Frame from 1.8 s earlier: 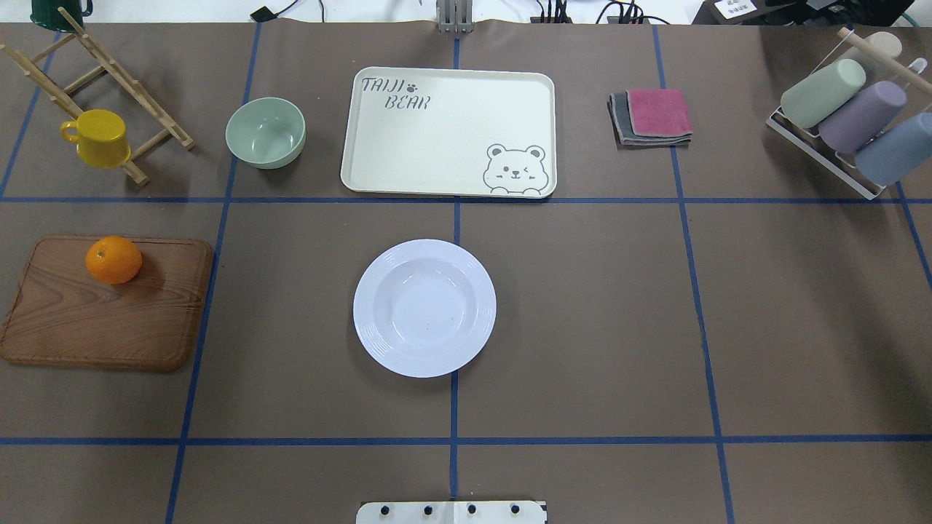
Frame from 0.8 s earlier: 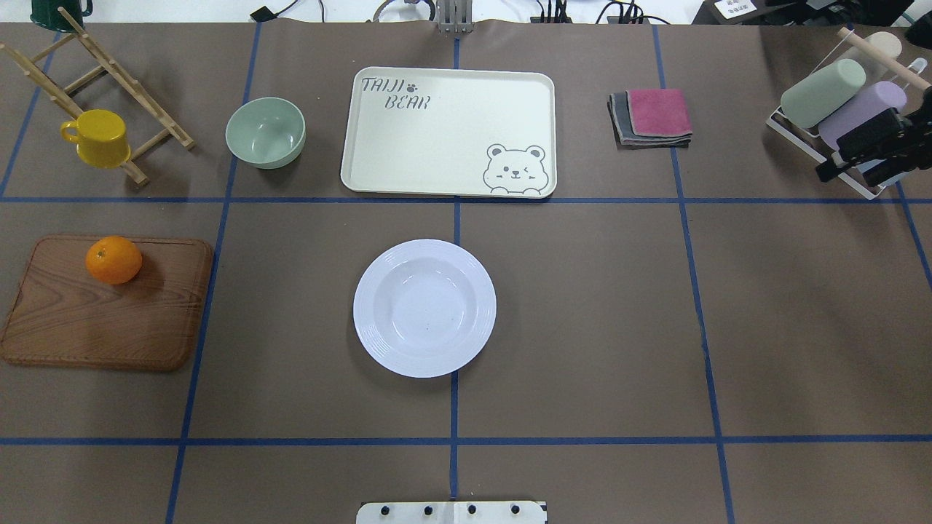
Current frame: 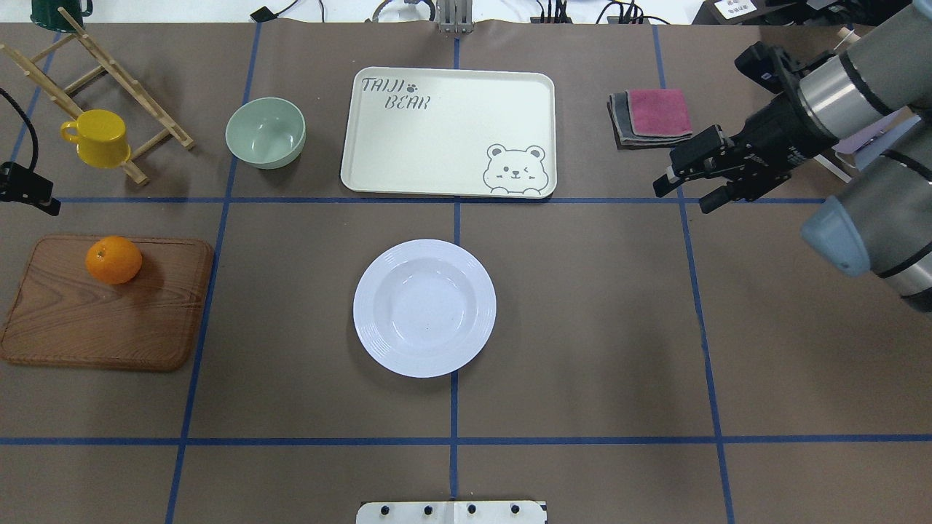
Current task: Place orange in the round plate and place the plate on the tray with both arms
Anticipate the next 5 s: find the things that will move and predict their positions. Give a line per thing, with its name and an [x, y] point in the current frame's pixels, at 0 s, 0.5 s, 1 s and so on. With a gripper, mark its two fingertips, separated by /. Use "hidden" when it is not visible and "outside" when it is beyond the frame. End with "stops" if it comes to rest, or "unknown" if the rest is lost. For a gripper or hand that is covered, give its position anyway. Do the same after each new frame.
orange: [114, 261] [114, 261] [114, 261] [114, 261] [117, 262] [150, 238] [254, 226] [341, 267] [384, 292] stops
robot's left gripper: outside/[54, 210] [45, 223]/[102, 219] [69, 236]/[124, 230] [82, 253]/[136, 247] [90, 259]/[140, 253] [127, 240]/[171, 232] [232, 226]/[278, 213] [319, 265]/[364, 250] [364, 296]/[408, 281] [373, 296]/[416, 281] [368, 289]/[421, 271]
robot's right gripper: [655, 194]/[699, 209] [566, 224]/[605, 245] [547, 240]/[586, 260] [548, 244]/[586, 264] [541, 248]/[580, 267] [518, 252]/[553, 270] [489, 262]/[520, 279] [484, 286]/[515, 300] [475, 300]/[507, 313] [459, 300]/[491, 313] [448, 299]/[480, 312]

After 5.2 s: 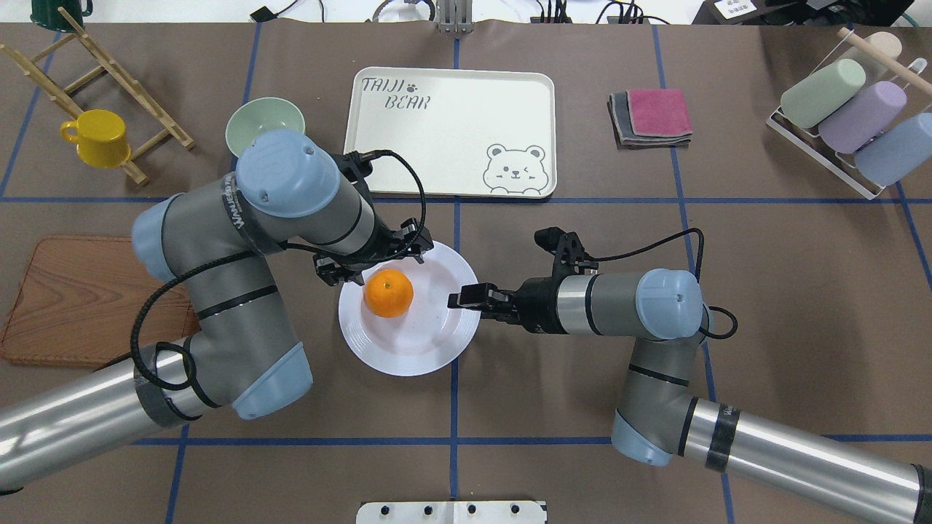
orange: [387, 293] [370, 295] [362, 279] [360, 221] [380, 108] [413, 96] [426, 101] [431, 110] stops
round white plate: [408, 307] [390, 302] [381, 284] [380, 230] [395, 121] [424, 107] [433, 111] [439, 123] stops
robot's left gripper: [363, 277]/[417, 258] [330, 247]/[387, 225] [309, 232]/[366, 209] [256, 206]/[315, 188] [142, 172]/[201, 171] [104, 171]/[163, 175] [97, 172]/[157, 176] [90, 170]/[149, 174] [71, 171]/[131, 177] outside/[43, 200] outside
robot's right gripper: [448, 301]/[476, 311] [441, 296]/[450, 300] [432, 286]/[434, 287] [436, 232]/[437, 233] [444, 140]/[445, 142] [460, 128]/[461, 130] [464, 129]/[465, 132] [460, 137]/[484, 157] [527, 165]/[580, 169] [648, 169]/[703, 170] [837, 159]/[895, 155]

